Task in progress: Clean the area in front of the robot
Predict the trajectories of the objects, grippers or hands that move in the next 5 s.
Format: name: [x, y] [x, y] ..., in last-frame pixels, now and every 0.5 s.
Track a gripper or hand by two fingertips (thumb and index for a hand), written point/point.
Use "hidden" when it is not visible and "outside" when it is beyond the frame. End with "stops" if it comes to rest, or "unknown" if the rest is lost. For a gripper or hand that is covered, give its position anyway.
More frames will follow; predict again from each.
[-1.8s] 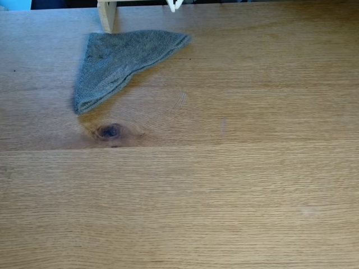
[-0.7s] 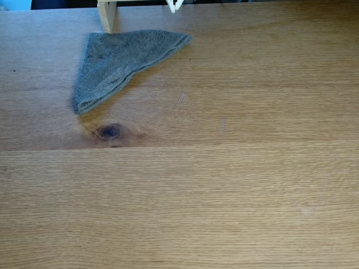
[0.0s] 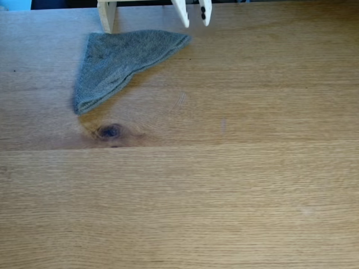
gray cloth: [118, 62] [118, 62] [115, 63] [111, 64] [107, 64] [138, 44] [166, 35] [185, 68] [186, 89] [175, 101] [195, 91]
white robot gripper: [187, 27]/[206, 25] [144, 33]/[194, 30] [126, 44]/[166, 44] [108, 55]/[138, 57] [90, 66]/[110, 71] [118, 34]/[141, 36] [146, 18]/[171, 16] [172, 65]/[194, 60] [175, 90]/[196, 84] [163, 101]/[185, 96] [183, 94]/[204, 89]

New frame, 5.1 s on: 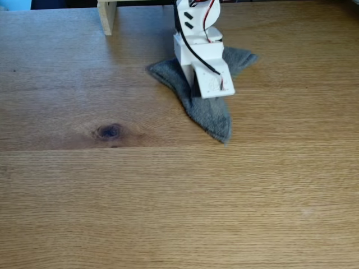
gray cloth: [203, 87] [198, 92] [184, 123] [190, 85] [195, 54] [210, 65] [242, 119] [214, 124] [231, 112] [234, 113] [163, 126]
white robot gripper: [191, 90]/[213, 85] [184, 95]/[205, 90] [160, 119]/[183, 118] [171, 86]/[193, 84] [177, 51]/[200, 47] [192, 56]/[216, 49] [231, 123]/[251, 114] [197, 123]/[219, 118] [215, 106]/[238, 103] [215, 104]/[239, 101] [136, 119]/[159, 120]

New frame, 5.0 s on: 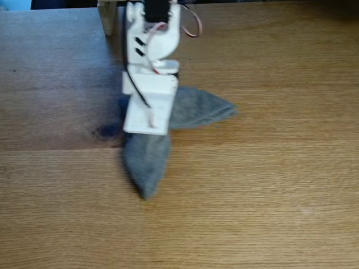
gray cloth: [163, 126] [87, 66] [103, 54] [102, 58] [101, 62] [101, 63] [101, 63] [100, 64] [104, 71] [200, 61] [234, 90]
white robot gripper: [136, 119]/[159, 120] [59, 62]/[82, 67] [80, 53]/[101, 57] [121, 41]/[135, 42] [162, 30]/[169, 28] [138, 32]/[153, 33] [84, 43]/[113, 51] [82, 59]/[115, 64] [84, 65]/[109, 68] [181, 47]/[204, 40] [219, 84]/[240, 73]
human hand: outside outside [319, 2]/[327, 1] outside outside outside outside [290, 27]/[303, 29] outside outside outside

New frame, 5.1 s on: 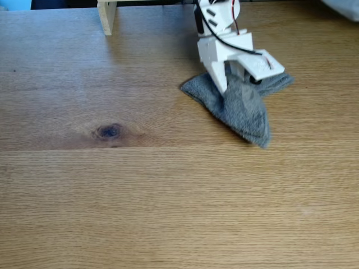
gray cloth: [237, 99] [238, 150] [193, 163] [228, 115] [222, 139] [177, 137] [118, 89] [94, 66] [90, 67] stops
white robot gripper: [223, 94]/[242, 83] [221, 146]/[243, 134] [172, 156]/[195, 152] [213, 112]/[232, 104] [205, 135]/[227, 126] [156, 129]/[180, 126] [96, 80]/[120, 84] [76, 55]/[100, 61] [78, 40]/[97, 45] [159, 31]/[166, 30] [176, 25]/[180, 21]

